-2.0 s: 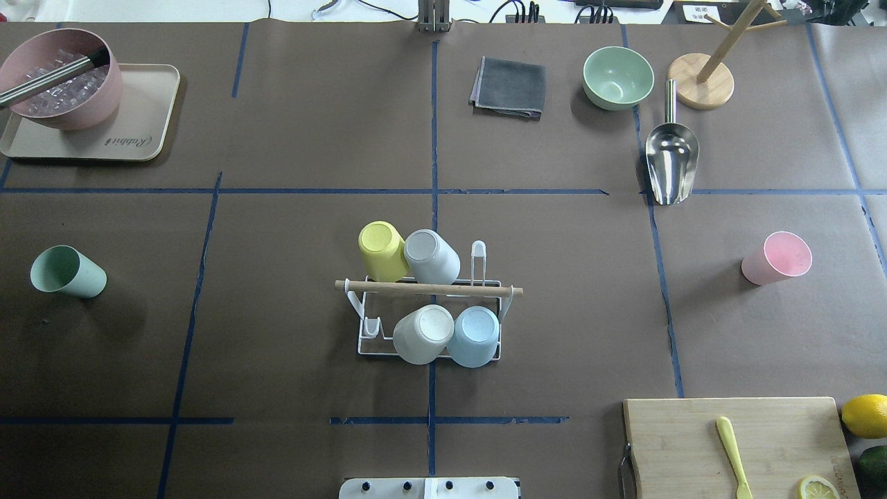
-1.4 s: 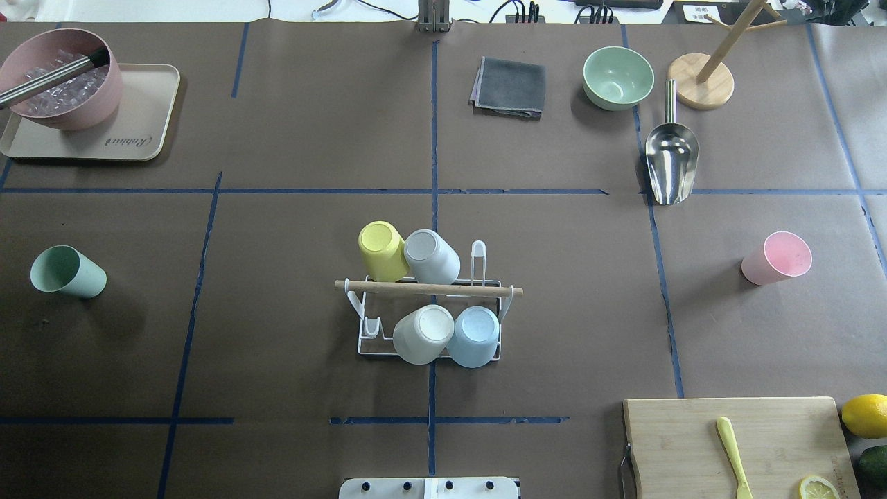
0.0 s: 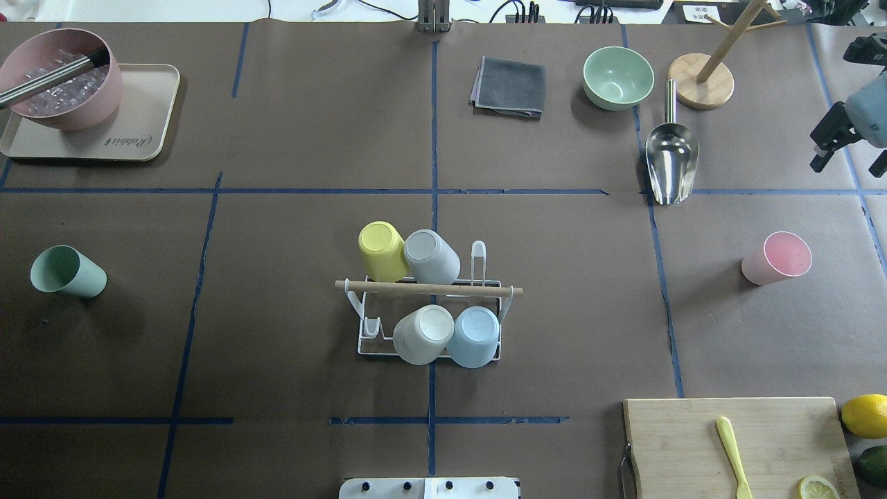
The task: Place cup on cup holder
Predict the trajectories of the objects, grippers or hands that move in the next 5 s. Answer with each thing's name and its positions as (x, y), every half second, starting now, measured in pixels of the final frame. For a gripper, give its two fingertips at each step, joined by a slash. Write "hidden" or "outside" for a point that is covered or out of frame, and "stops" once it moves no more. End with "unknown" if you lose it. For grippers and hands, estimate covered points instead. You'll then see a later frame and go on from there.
pink cup: (776, 258) (776, 258) (776, 258) (776, 258) (776, 258) (776, 258) (776, 258) (776, 258) (779, 245) (777, 206) (774, 173)
robot's left gripper: outside outside/(31, 159) (29, 168)/(79, 181) (41, 182)/(89, 193) (39, 204)/(88, 214) (40, 224)/(90, 233) (48, 245)/(98, 254) (59, 270)/(109, 278) (55, 283)/(106, 290) (53, 286)/(104, 293) (51, 294)/(90, 299)
robot's right gripper: (817, 170)/(872, 175) (787, 182)/(842, 188) (753, 219)/(805, 224) (742, 247)/(792, 250) (745, 263)/(795, 264) (745, 267)/(794, 268) (743, 266)/(793, 268) (747, 269)/(788, 270) (745, 258)/(782, 260) (746, 214)/(783, 213) (735, 177)/(771, 170)

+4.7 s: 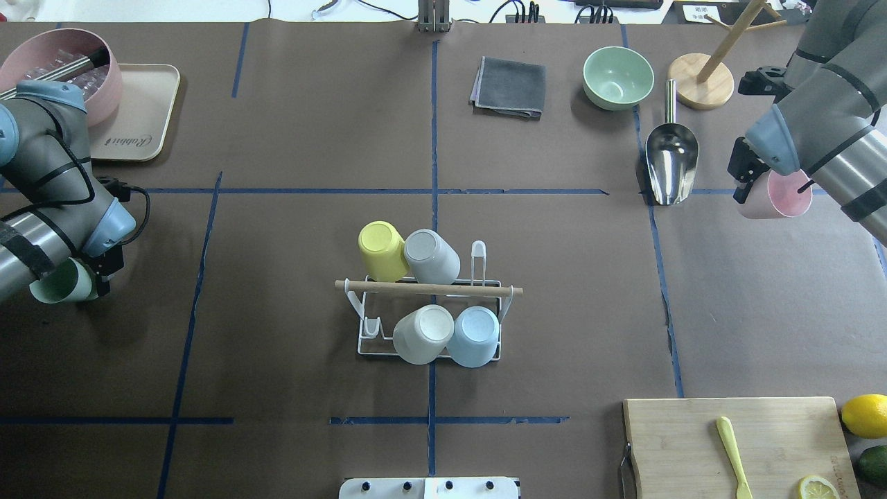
green cup: (64, 280) (62, 280) (64, 255) (113, 196) (157, 146) (178, 118) (191, 99) (250, 118) (304, 191) (322, 250) (332, 306)
pink cup: (776, 194) (773, 168) hidden hidden hidden (700, 103) (642, 88) (567, 98) (507, 117) (492, 135) (486, 153)
robot's left gripper: (53, 287)/(102, 294) (51, 293)/(88, 298) (56, 262)/(91, 268) (100, 192)/(126, 205) (169, 137)/(186, 159) (180, 116)/(193, 145) (199, 84)/(215, 119) (261, 101)/(283, 141) (317, 170)/(340, 210) (341, 280)/(362, 325) (341, 304)/(363, 350)
robot's right gripper: (740, 202)/(777, 200) (732, 177)/(767, 166) (743, 175)/(777, 158) (737, 164)/(769, 143) (704, 140)/(732, 116) (670, 119)/(693, 92) (611, 97)/(633, 69) (541, 100)/(563, 76) (472, 120)/(497, 95) (473, 125)/(499, 101) (469, 149)/(495, 120)

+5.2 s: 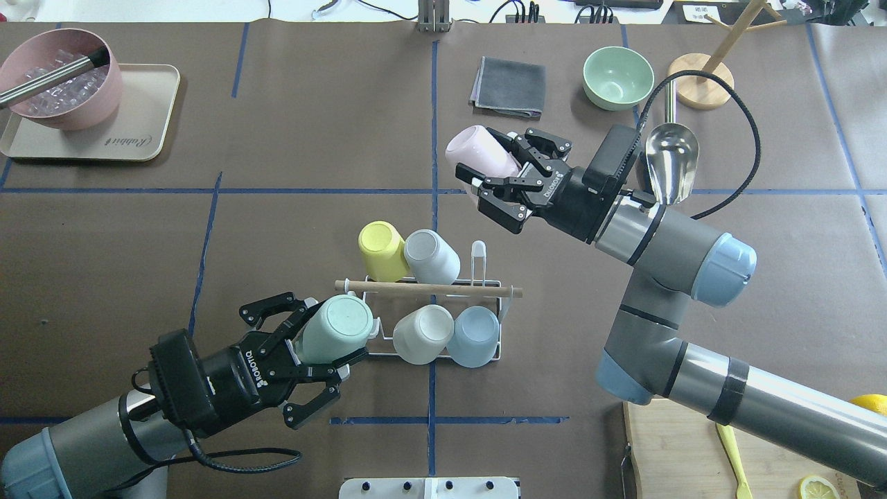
green cup: (337, 330) (357, 327) (363, 306) (363, 302) (364, 301) (364, 301) (366, 321) stops
pink cup: (484, 161) (467, 199) (463, 219) (465, 221) (464, 225) (462, 231) (472, 222) (467, 227) (463, 232) (472, 244) (478, 256)
robot's left gripper: (345, 302)/(368, 347) (364, 299)/(386, 343) (370, 280)/(394, 322) (367, 272)/(391, 312) (373, 278)/(395, 317) (370, 274)/(394, 313) (357, 263)/(391, 318) (351, 250)/(387, 307) (325, 200)/(366, 257) (288, 142)/(334, 192) (258, 110)/(301, 149)
robot's right gripper: (457, 167)/(482, 136) (437, 218)/(460, 182) (438, 229)/(460, 195) (442, 231)/(463, 197) (442, 238)/(463, 204) (439, 246)/(460, 211) (451, 230)/(472, 196) (439, 238)/(460, 203) (441, 246)/(461, 211) (448, 243)/(472, 203) (450, 244)/(479, 197)

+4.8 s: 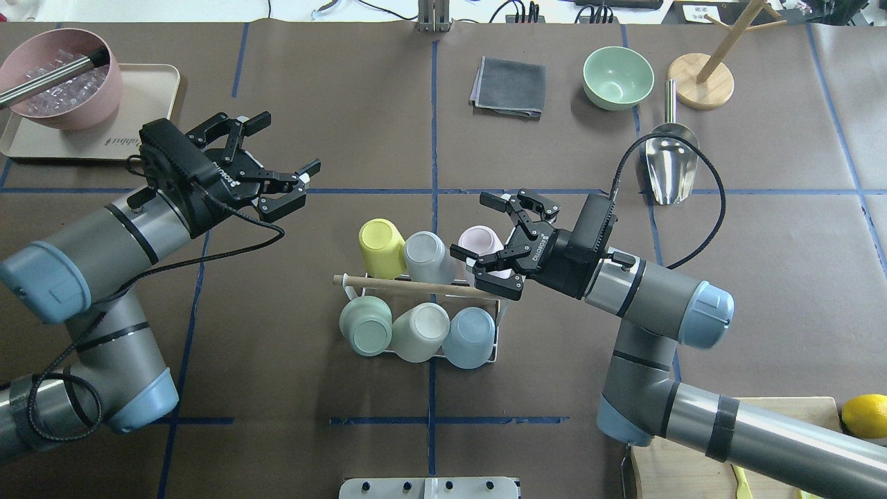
robot's left gripper: (272, 119)/(317, 162) (216, 106)/(257, 141) (144, 129)/(190, 157) (59, 155)/(111, 185) outside outside outside outside outside outside outside
robot's right gripper: (450, 247)/(478, 199) (454, 220)/(483, 173) (469, 138)/(502, 94) (492, 92)/(532, 56) (546, 93)/(591, 63) (591, 138)/(637, 113) (633, 159)/(681, 146) (721, 178)/(772, 175) (816, 198)/(870, 195) outside outside

